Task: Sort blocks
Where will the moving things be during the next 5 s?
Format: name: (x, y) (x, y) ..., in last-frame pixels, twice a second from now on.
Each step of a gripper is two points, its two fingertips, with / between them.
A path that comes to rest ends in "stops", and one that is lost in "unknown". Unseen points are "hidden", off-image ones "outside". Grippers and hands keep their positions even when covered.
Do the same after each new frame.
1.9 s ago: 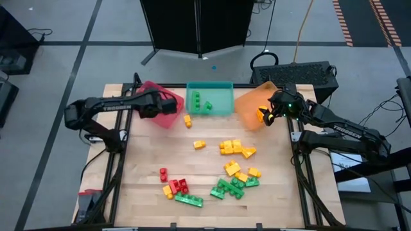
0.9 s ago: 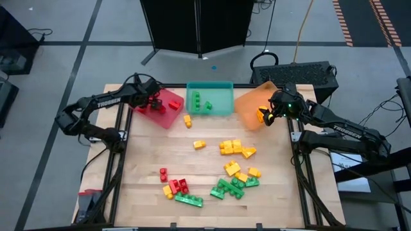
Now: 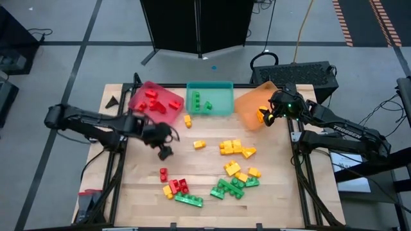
red block: (164, 175) (164, 175) hidden hidden hidden (162, 130) hidden hidden hidden hidden hidden
robot's left gripper: (167, 142)/(174, 153) (159, 164)/(173, 167) (157, 175)/(172, 175) (157, 178)/(171, 177) (163, 173)/(168, 173) (160, 134)/(165, 133) (162, 108)/(167, 109) (167, 113)/(171, 116) (165, 112)/(171, 116) (168, 113)/(176, 125) (180, 147)/(176, 163)

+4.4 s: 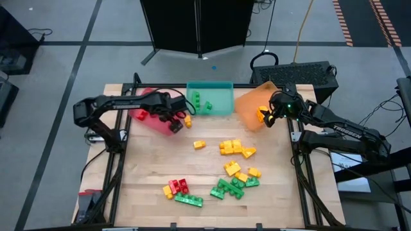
red block: hidden hidden (172, 123) (172, 123) (172, 123) (172, 123) (172, 123) (172, 123) (172, 123) (172, 119) (171, 114)
robot's left gripper: (166, 115)/(175, 125) (179, 136)/(178, 152) (185, 172)/(175, 186) (190, 176)/(178, 186) (193, 179)/(182, 187) (193, 182)/(188, 186) (195, 135)/(196, 141) (166, 109)/(170, 112) (160, 102)/(165, 104) (154, 100)/(158, 102) (149, 98)/(154, 100)

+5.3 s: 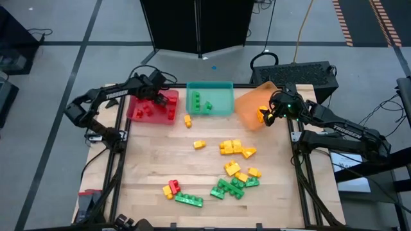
robot's left gripper: (152, 94)/(159, 98) (166, 99)/(173, 104) (180, 155)/(181, 165) (183, 176)/(179, 187) (178, 178)/(172, 187) (178, 182)/(171, 190) (174, 187)/(168, 196) (175, 182)/(169, 192) (177, 182)/(171, 192) (176, 181)/(171, 190) (179, 179)/(177, 185)

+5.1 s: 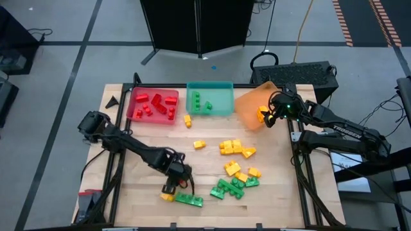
red block: (180, 179) hidden hidden hidden (153, 113) stops
yellow block: (167, 196) (167, 196) (167, 196) (167, 196) (167, 196) (167, 196) hidden hidden hidden hidden (181, 177)
robot's left gripper: (182, 175)/(180, 181) (171, 111)/(176, 116) (150, 96)/(156, 98) (150, 102)/(159, 104) (178, 110)/(183, 118) (184, 160)/(182, 173) (177, 188)/(172, 201) (171, 191)/(167, 204) (169, 191)/(165, 203) (168, 193)/(167, 199) (180, 174)/(180, 180)

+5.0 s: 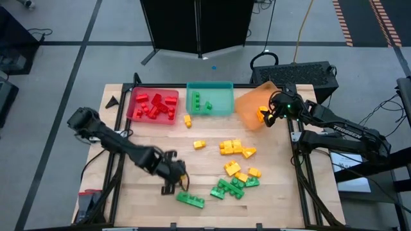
yellow block: (181, 177) (208, 120) (220, 101) (226, 103) (231, 104) (231, 104) (232, 105) (234, 106) (250, 92) hidden (250, 115)
robot's left gripper: (180, 174)/(180, 180) (210, 119)/(212, 125) (223, 99)/(225, 105) (234, 103)/(235, 109) (234, 103)/(235, 109) (234, 104)/(235, 109) (234, 105)/(235, 110) (232, 101)/(235, 115) (224, 101)/(230, 113) (223, 102)/(228, 113) (209, 111)/(212, 123)
robot's right gripper: (261, 111)/(269, 103) (253, 108)/(259, 99) (256, 93)/(257, 82) (249, 98)/(250, 86) (237, 106)/(235, 93) (229, 109)/(228, 98) (229, 107)/(228, 103) (232, 104)/(232, 99) (245, 91)/(248, 88) (249, 106)/(252, 103) (238, 98)/(246, 91)

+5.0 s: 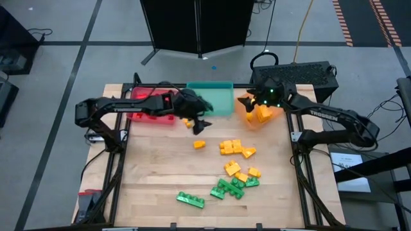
yellow block: (187, 121) (187, 121) hidden hidden hidden (211, 123) (219, 108) (226, 98) stops
robot's left gripper: (209, 111)/(212, 123) (180, 114)/(192, 118) (185, 116)/(197, 121) (184, 120)/(195, 125) (190, 126)/(194, 128) (198, 133)/(202, 135) (220, 107)/(223, 110) (226, 101)/(229, 105) (226, 101)/(229, 106) (227, 102)/(230, 107) (225, 100)/(231, 110)
robot's right gripper: (238, 98)/(246, 91) (240, 90)/(248, 83) (241, 93)/(249, 86) (241, 94)/(249, 87) (241, 95)/(249, 88) (240, 98)/(247, 90) (239, 104)/(236, 92) (239, 98)/(236, 84) (228, 103)/(224, 89) (226, 101)/(224, 93) (226, 98)/(225, 93)

